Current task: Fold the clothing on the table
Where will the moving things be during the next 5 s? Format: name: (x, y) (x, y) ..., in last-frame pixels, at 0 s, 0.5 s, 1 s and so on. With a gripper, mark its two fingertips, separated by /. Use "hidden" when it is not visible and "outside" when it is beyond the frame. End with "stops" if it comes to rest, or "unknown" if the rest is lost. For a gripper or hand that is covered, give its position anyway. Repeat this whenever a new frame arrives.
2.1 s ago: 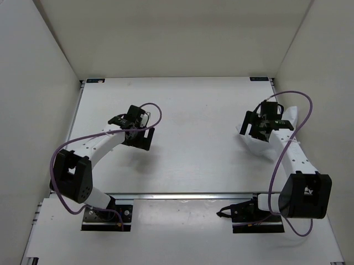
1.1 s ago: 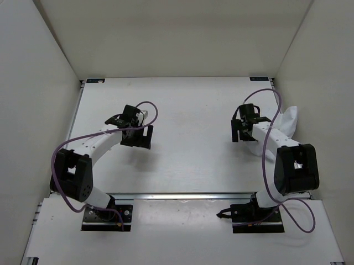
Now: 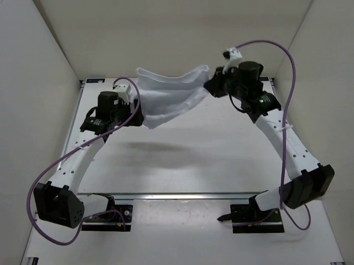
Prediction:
white cloth garment: (169, 97) (193, 135) (193, 136) (194, 134) (196, 133) (206, 142) (197, 145) (188, 142) (184, 137) (181, 133) (181, 134)
robot's left gripper: (125, 115)/(144, 116) (137, 121)/(155, 123) (160, 134)/(172, 136) (190, 152)/(190, 152) (175, 149)/(175, 149) (160, 132)/(160, 132) (178, 139)/(178, 139) (168, 137)/(168, 137) (160, 124)/(161, 124) (172, 116)/(172, 115) (175, 120)/(175, 120)
robot's right gripper: (204, 86)/(204, 86) (227, 137)/(230, 138) (225, 129)/(229, 129) (202, 125)/(202, 125) (207, 128)/(207, 128) (221, 147)/(221, 147) (203, 148)/(203, 148) (200, 134)/(202, 135) (215, 116)/(220, 117) (207, 105)/(213, 105) (194, 136)/(194, 136)

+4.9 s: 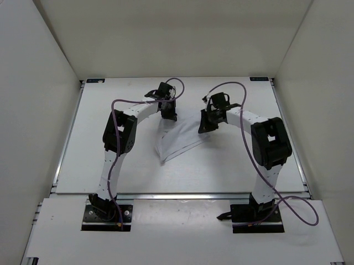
white cloth garment: (181, 133) (178, 137) (185, 137) (185, 137) (185, 137) (185, 137) (186, 136) (189, 116) (192, 102) (185, 141) (184, 145)
robot's left gripper: (175, 120)/(175, 120) (173, 120)/(173, 120) (168, 117)/(168, 117) (160, 110)/(168, 109) (153, 109)/(161, 107) (153, 112)/(161, 111) (154, 112)/(160, 111) (160, 106)/(160, 106) (157, 54)/(157, 54) (150, 152)/(150, 152) (157, 130)/(157, 130)
robot's right gripper: (198, 133)/(198, 133) (192, 144)/(192, 144) (202, 164)/(202, 164) (205, 106)/(213, 107) (209, 105)/(218, 106) (197, 108)/(206, 108) (203, 108)/(205, 108) (208, 101)/(208, 101) (225, 55)/(225, 55) (216, 150)/(216, 150) (213, 130)/(213, 130)

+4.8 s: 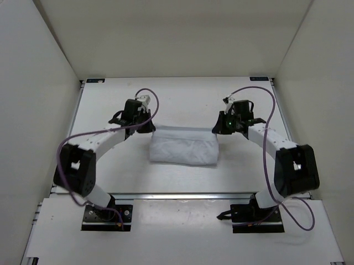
white cloth garment: (184, 146) (184, 143) (183, 141) (183, 140) (183, 140) (187, 137) (188, 135) (184, 137) (180, 140) (179, 143) (180, 145)
robot's left gripper: (154, 128)/(154, 128) (152, 128)/(158, 127) (146, 121)/(161, 121) (150, 141)/(164, 141) (147, 143)/(159, 144) (157, 142)/(159, 142) (173, 141)/(174, 141) (174, 142)/(176, 142) (170, 143)/(171, 143) (167, 146)/(169, 146) (171, 149)/(173, 148)
robot's right gripper: (214, 131)/(214, 131) (205, 123)/(214, 122) (211, 128)/(222, 128) (208, 140)/(218, 141) (207, 140)/(210, 141) (210, 142)/(210, 142) (194, 120)/(194, 120) (173, 137)/(173, 137) (171, 128)/(182, 128) (190, 144)/(190, 144) (181, 145)/(181, 145)

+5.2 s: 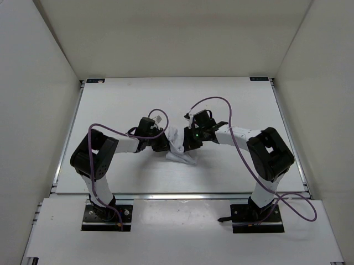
white cloth garment: (181, 146) (183, 148) (187, 149) (189, 151) (189, 151) (188, 149) (186, 149) stops
robot's left gripper: (171, 149)/(173, 148) (173, 150)/(174, 149) (176, 153)/(178, 152) (179, 155)/(181, 154) (180, 154)/(181, 153) (171, 150)/(177, 145) (166, 124)/(166, 124) (174, 159)/(174, 159) (169, 150)/(173, 150) (131, 137)/(150, 139) (131, 150)/(149, 152)
robot's right gripper: (182, 151)/(182, 151) (177, 156)/(177, 156) (192, 145)/(197, 144) (194, 156)/(194, 156) (182, 160)/(182, 160) (182, 160)/(182, 160) (192, 147)/(192, 147) (198, 151)/(198, 151) (196, 135)/(199, 135) (210, 132)/(226, 131) (208, 138)/(225, 138)

